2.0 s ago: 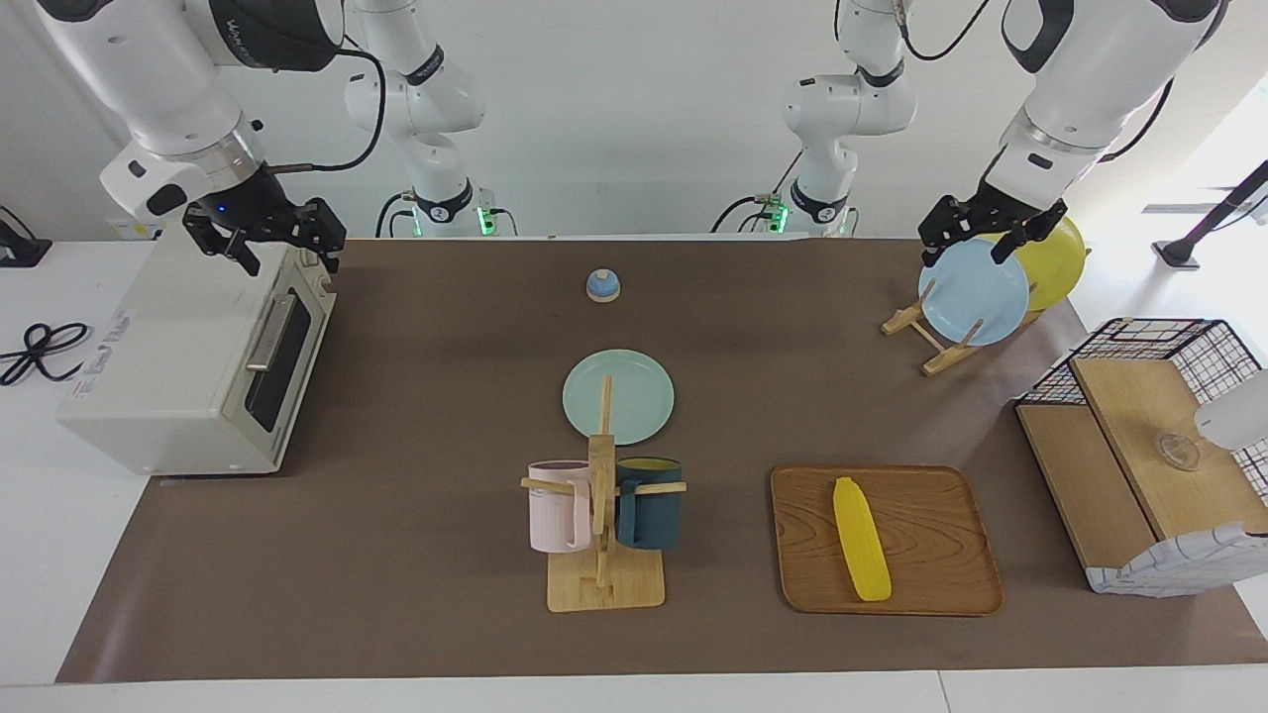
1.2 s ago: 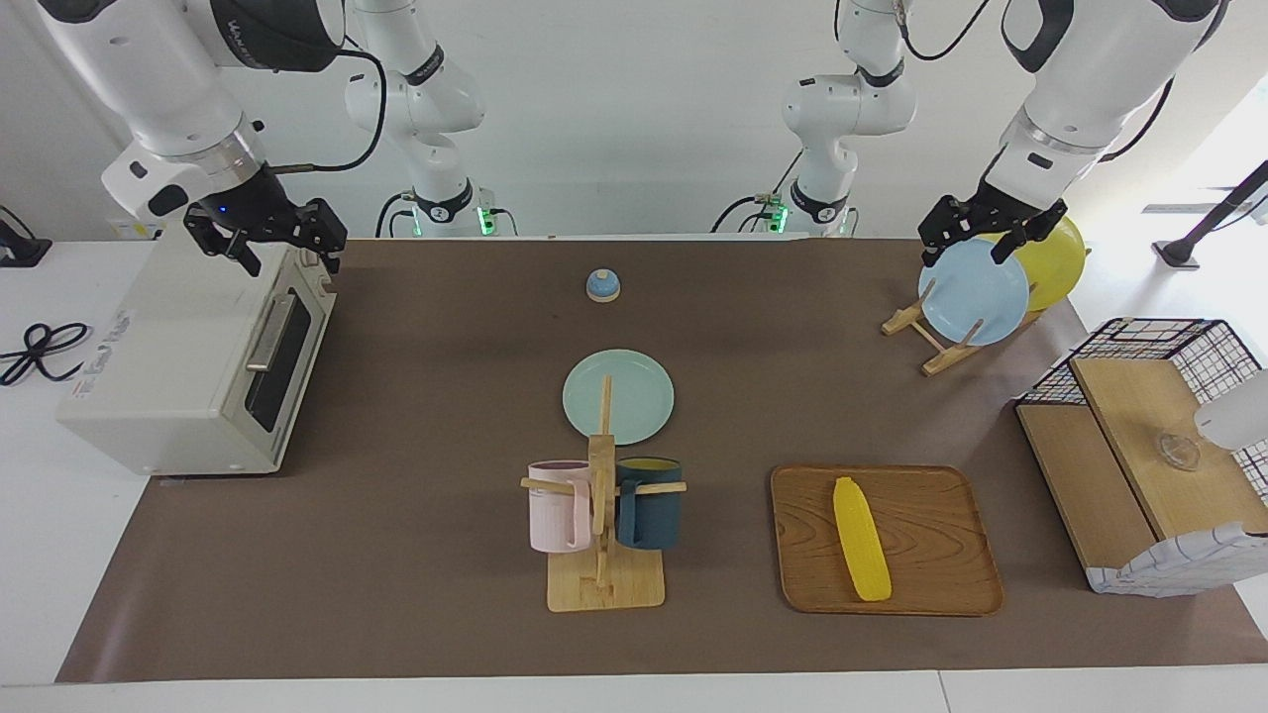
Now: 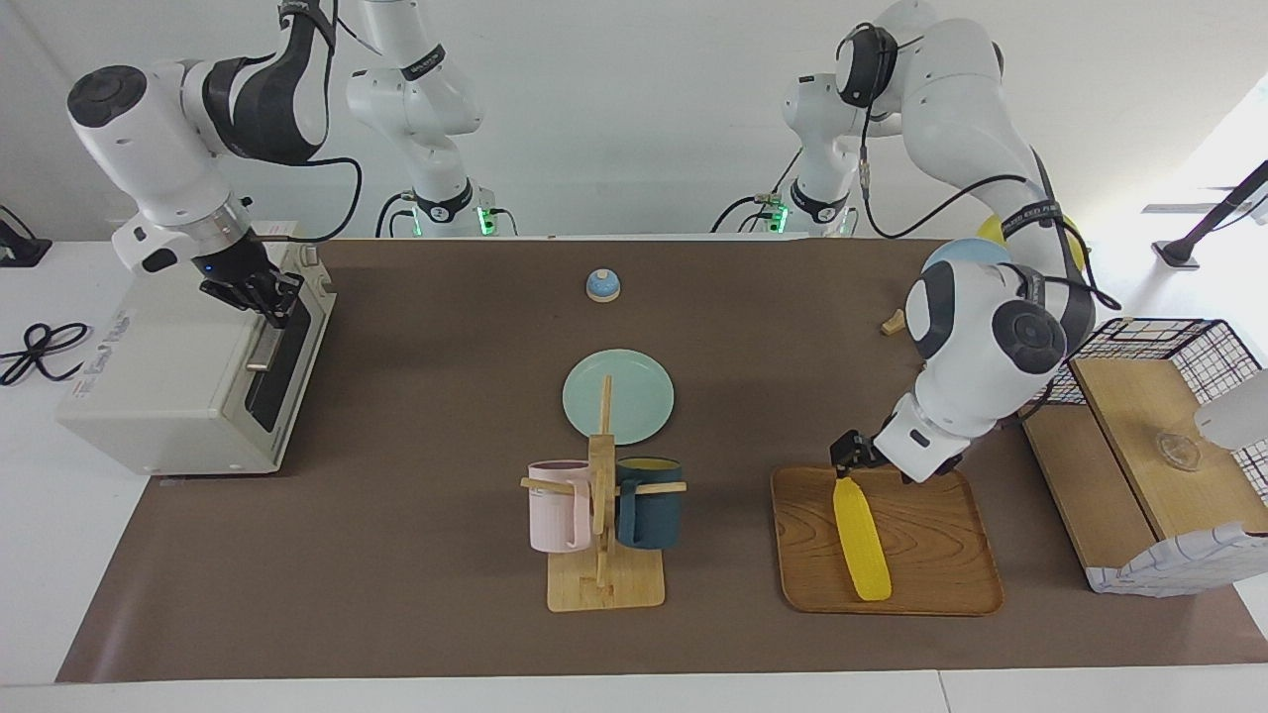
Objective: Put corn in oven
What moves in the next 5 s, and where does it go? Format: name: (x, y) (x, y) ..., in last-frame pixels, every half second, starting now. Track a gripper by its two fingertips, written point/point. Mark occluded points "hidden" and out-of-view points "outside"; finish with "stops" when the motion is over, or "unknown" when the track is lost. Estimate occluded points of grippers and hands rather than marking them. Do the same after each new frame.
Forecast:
yellow corn cob: (862, 539) (862, 539) (862, 538) (848, 511) (745, 386) (641, 368) (625, 386) (623, 394) stops
toaster oven door with glass window: (285, 360) (285, 360) (286, 361) (298, 364) (326, 376) (345, 390) stops
robot's left gripper: (846, 473)/(906, 476) (843, 534)/(903, 539) (842, 547)/(893, 552) (843, 527)/(878, 529) (731, 390)/(766, 390) (621, 374)/(652, 375) (606, 391)/(636, 391) (600, 384)/(651, 385) (727, 350)/(786, 351) (896, 299)/(961, 297) (908, 240)/(973, 236)
robot's right gripper: (280, 324)/(281, 324) (268, 327)/(269, 327) (267, 328)/(268, 328) (315, 340)/(315, 340) (376, 379)/(377, 379) (400, 404)/(400, 404) (403, 413)/(403, 413) (445, 404)/(446, 404) (530, 375)/(554, 376) (680, 377)/(701, 380) (675, 389)/(696, 392)

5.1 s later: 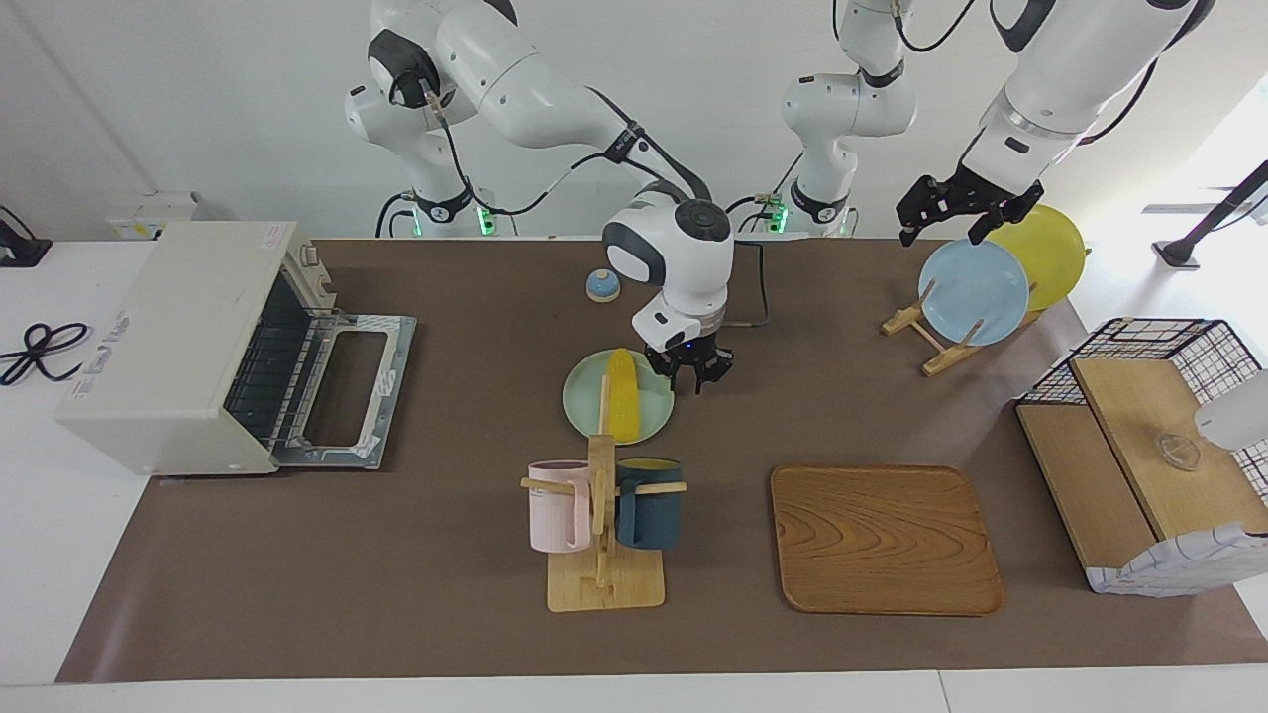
yellow corn cob: (622, 396) (621, 395) (605, 388) (521, 389) (389, 392) (279, 370) (258, 374) (276, 372) stops
pale green plate: (618, 396) (618, 395) (605, 389) (530, 393) (395, 394) (285, 370) (260, 374) (277, 372) stops
robot's left gripper: (909, 241)/(974, 236) (915, 262)/(979, 258) (920, 276)/(983, 271) (918, 278)/(981, 272) (923, 275)/(988, 273) stops
robot's right gripper: (673, 389)/(695, 392) (661, 392)/(687, 394) (664, 392)/(668, 393) (600, 390)/(601, 390) (447, 389)/(448, 389) (348, 366)/(349, 366) (320, 373)/(322, 373) (328, 372)/(340, 372) (352, 371)/(366, 371) (405, 392)/(406, 392) (416, 403)/(416, 403)

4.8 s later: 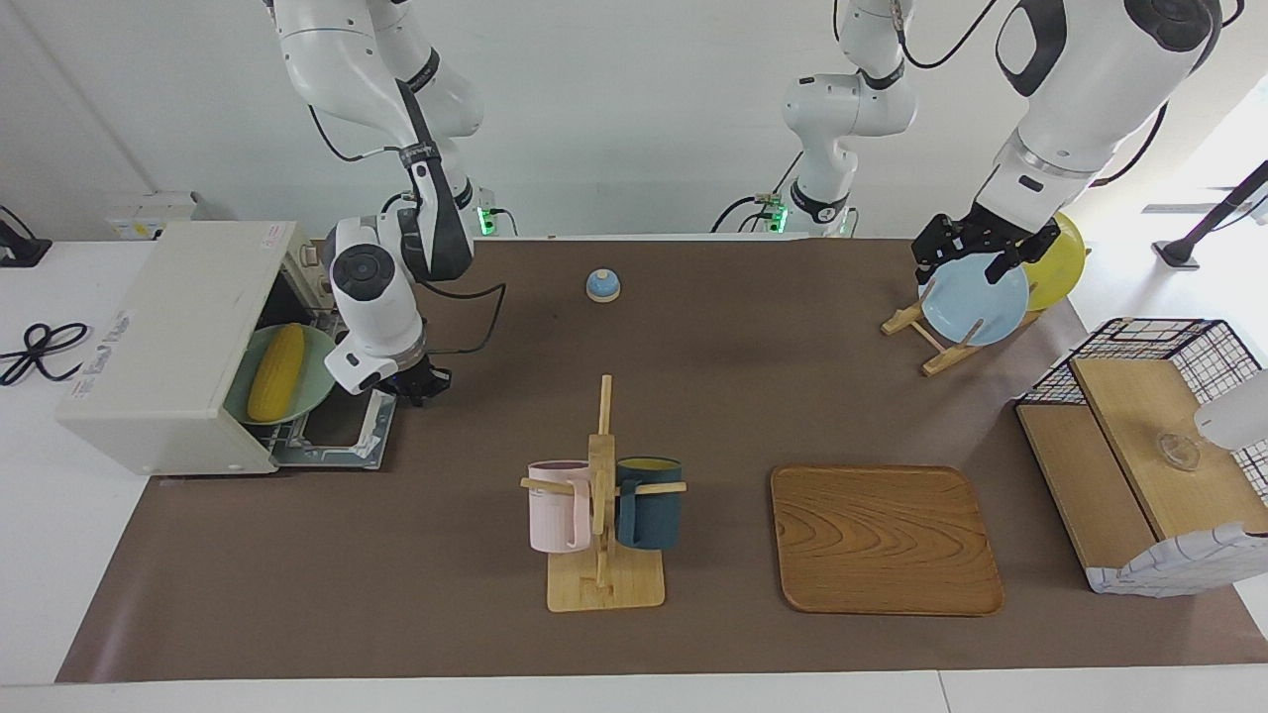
toaster oven door with glass window: (347, 392) (346, 392) (317, 373) (293, 362) stops
robot's right gripper: (417, 403)/(417, 403) (405, 397)/(405, 397) (376, 369)/(376, 369) (264, 331)/(264, 331) (260, 297)/(269, 298) (259, 262)/(294, 262) (238, 259)/(313, 258) (248, 259)/(324, 258) (243, 250)/(319, 250) (247, 252)/(322, 252) (233, 254)/(308, 256)

